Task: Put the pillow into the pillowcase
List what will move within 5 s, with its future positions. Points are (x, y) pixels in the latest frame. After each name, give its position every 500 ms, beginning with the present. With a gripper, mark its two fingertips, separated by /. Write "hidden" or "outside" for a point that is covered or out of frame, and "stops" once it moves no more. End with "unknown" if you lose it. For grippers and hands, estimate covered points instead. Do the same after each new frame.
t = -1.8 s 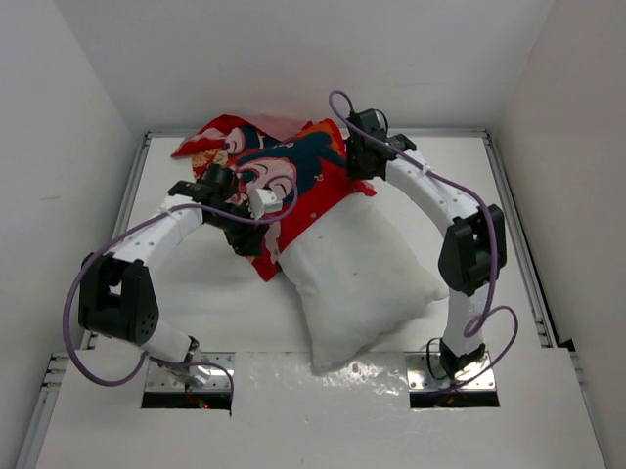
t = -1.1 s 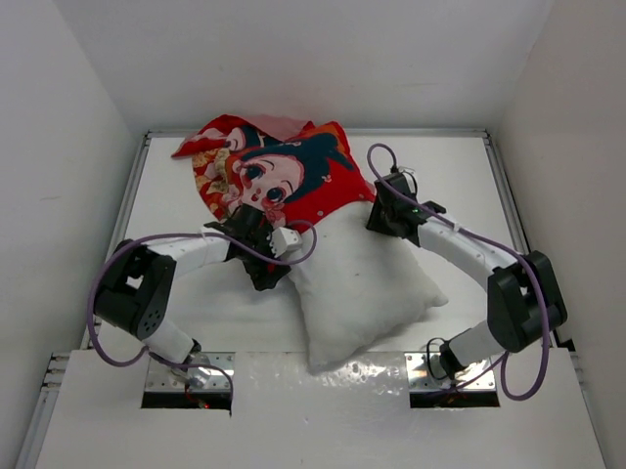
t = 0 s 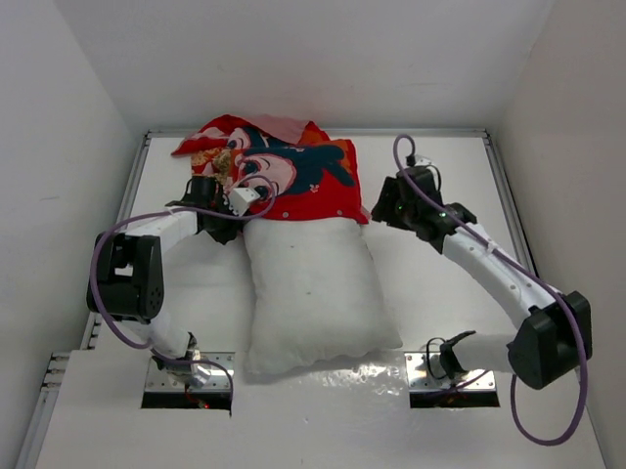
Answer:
white pillow: (311, 262) (311, 262) (311, 262) (311, 260) (303, 265) (301, 265) (305, 246) (313, 217) (323, 215) (327, 223) (327, 223)
red printed pillowcase: (274, 170) (273, 171) (272, 171) (270, 170) (263, 180) (261, 181) (261, 178) (260, 170) (256, 168) (260, 173) (261, 174)
robot's left gripper: (232, 234)/(234, 236) (230, 244)/(233, 247) (230, 246)/(232, 248) (233, 232)/(234, 235) (230, 211)/(239, 238) (275, 228)/(276, 232) (289, 200)/(290, 203) (304, 206)/(304, 209) (291, 218)/(291, 237) (259, 222)/(271, 240) (204, 199)/(224, 208)
robot's right gripper: (374, 212)/(393, 217) (357, 222)/(378, 230) (347, 225)/(349, 226) (368, 203)/(369, 203) (328, 247)/(359, 235) (312, 259)/(334, 250) (307, 228)/(308, 228) (321, 165)/(322, 166) (334, 175)/(365, 185) (338, 188)/(367, 178) (264, 231)/(282, 198)

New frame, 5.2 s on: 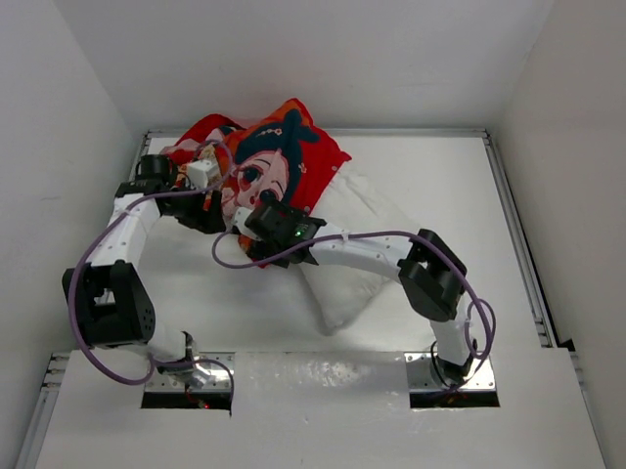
white pillow: (327, 223) (327, 223) (327, 223) (327, 223) (327, 223) (327, 223) (297, 239) (280, 253) (280, 254) (280, 256) (280, 265)
red printed pillowcase: (260, 174) (259, 174) (258, 174) (257, 174) (256, 174) (256, 174) (247, 175) (243, 179) (243, 180) (244, 181) (248, 184)
robot's left gripper: (209, 219)/(227, 228) (251, 226)/(254, 251) (255, 204)/(262, 230) (260, 248)/(257, 268) (264, 260)/(255, 282) (267, 257)/(266, 260) (252, 252)/(252, 255) (217, 265)/(217, 268) stops
robot's right gripper: (281, 249)/(293, 216) (295, 237)/(316, 206) (338, 198)/(365, 179) (349, 193)/(381, 180) (354, 192)/(386, 180) (360, 191)/(393, 180) (368, 211)/(369, 211) (329, 230)/(338, 228) (326, 199)/(348, 199) (314, 204)/(324, 204) (323, 218)/(323, 218)

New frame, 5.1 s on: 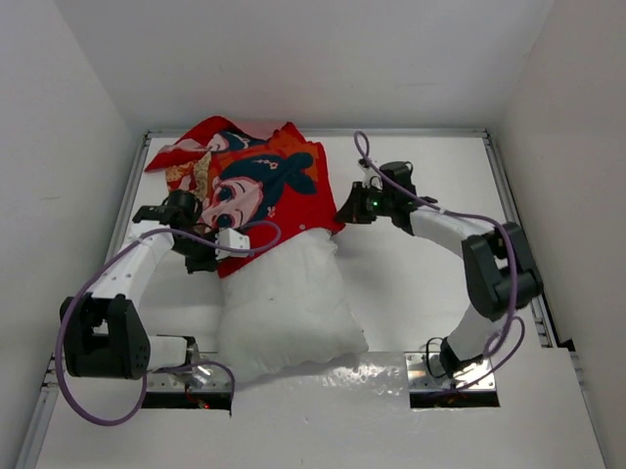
white pillow: (280, 268) (264, 213) (276, 56) (296, 36) (275, 55) (250, 120) (288, 133) (295, 121) (292, 113) (285, 104) (278, 107)
red printed pillowcase: (248, 186) (281, 146) (301, 123) (318, 134) (250, 174) (190, 197) (215, 203) (208, 179) (210, 180) (214, 178) (211, 184)
robot's left gripper: (215, 266)/(215, 269) (223, 174)/(225, 177) (196, 54)/(198, 55) outside outside (228, 56)/(230, 58) (227, 47)/(229, 51) (218, 14)/(220, 19) (215, 11)/(217, 16) (213, 8)/(216, 13) (217, 13)/(219, 18)
robot's right gripper: (334, 218)/(335, 218) (359, 162)/(360, 163) (410, 61)/(410, 61) outside (450, 10)/(450, 10) (345, 94)/(347, 94) (341, 197)/(369, 194) (347, 216)/(365, 208) (317, 181)/(329, 159) (315, 178)/(319, 165) (296, 174)/(297, 165)

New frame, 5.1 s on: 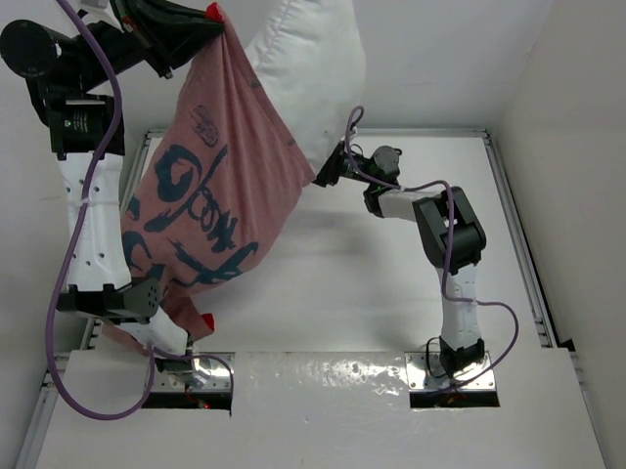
white pillow: (277, 107) (293, 109) (303, 96) (313, 99) (313, 98) (299, 101) (234, 127) (275, 129) (291, 112) (263, 104) (259, 108)
red printed pillowcase: (210, 186) (238, 198) (295, 210) (300, 209) (302, 212) (292, 212) (136, 154) (183, 177) (206, 181) (189, 181) (184, 188)
robot's left gripper: (217, 15)/(219, 19) (216, 39)/(219, 43) (231, 45)/(233, 48) (211, 55)/(214, 58) (198, 49)/(201, 52) (182, 18)/(185, 23) (170, 14)/(174, 18) (168, 7)/(171, 12) outside outside outside
robot's right gripper: (294, 173)/(295, 169) (325, 161)/(326, 161) (365, 105)/(366, 104) (381, 134)/(382, 133) (417, 112)/(418, 111) (432, 83)/(433, 82) (428, 94)/(432, 92) (338, 233)/(359, 213) (322, 195)/(340, 171) (295, 160)/(301, 147) (281, 179)/(283, 161)

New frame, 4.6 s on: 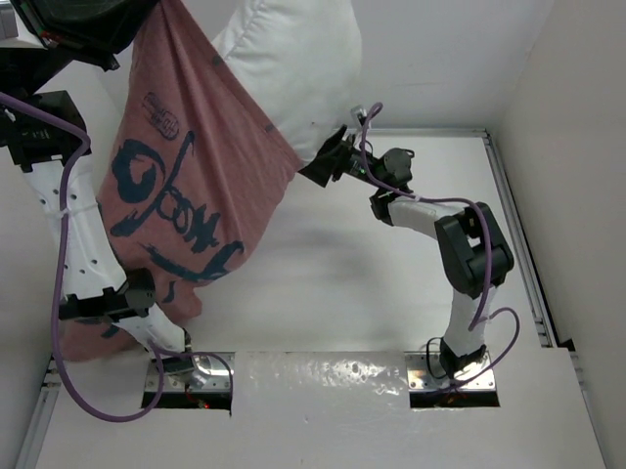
white pillow: (259, 103) (259, 109) (279, 125) (295, 145) (310, 167) (300, 167) (290, 151) (283, 154) (294, 154) (290, 152) (312, 129)
red printed pillowcase: (186, 181) (184, 190) (203, 206) (223, 220) (243, 234) (219, 195) (189, 141) (173, 140) (202, 156) (193, 156) (226, 148)
robot's left gripper: outside outside (181, 7)/(184, 12) (267, 55)/(268, 60) (277, 63)/(278, 67) (263, 44)/(265, 47) outside/(244, 1) (242, 9)/(245, 13) (266, 37)/(268, 40) (314, 65)/(315, 69) (299, 14)/(302, 18)
robot's right gripper: (293, 165)/(298, 151) (282, 182)/(285, 164) (356, 141)/(387, 111) (355, 49)/(394, 26) (352, 77)/(353, 77) (362, 119)/(396, 106) (347, 200)/(362, 185) (362, 190)/(390, 166) (367, 164)/(368, 162) (333, 156)/(334, 155) (345, 135)/(376, 106)

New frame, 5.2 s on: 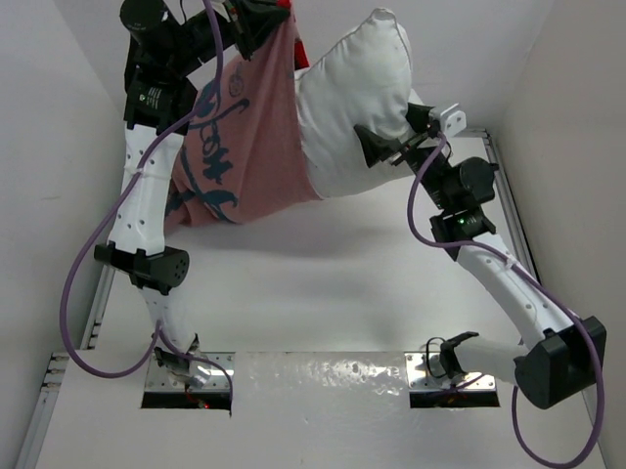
white pillow: (321, 122) (319, 138) (324, 135) (325, 133) (319, 130) (320, 114) (322, 92) (319, 74) (305, 67) (297, 64) (306, 66)
red printed pillowcase: (240, 142) (232, 138) (239, 129) (249, 129) (238, 126) (234, 121) (236, 116) (240, 120) (250, 141) (259, 160) (267, 166)
robot's left gripper: (285, 2)/(288, 5) outside outside (260, 5)/(263, 9) (254, 1)/(258, 5) outside/(257, 2) outside outside outside outside outside
robot's right gripper: (356, 124)/(394, 101) (373, 153)/(395, 134) (359, 199)/(386, 168) (368, 199)/(396, 164) (310, 290)/(317, 265) (302, 230)/(319, 219) (305, 191)/(324, 187) (299, 145)/(314, 140) (303, 112)/(303, 111) (313, 111)/(314, 111) (333, 72)/(333, 72)

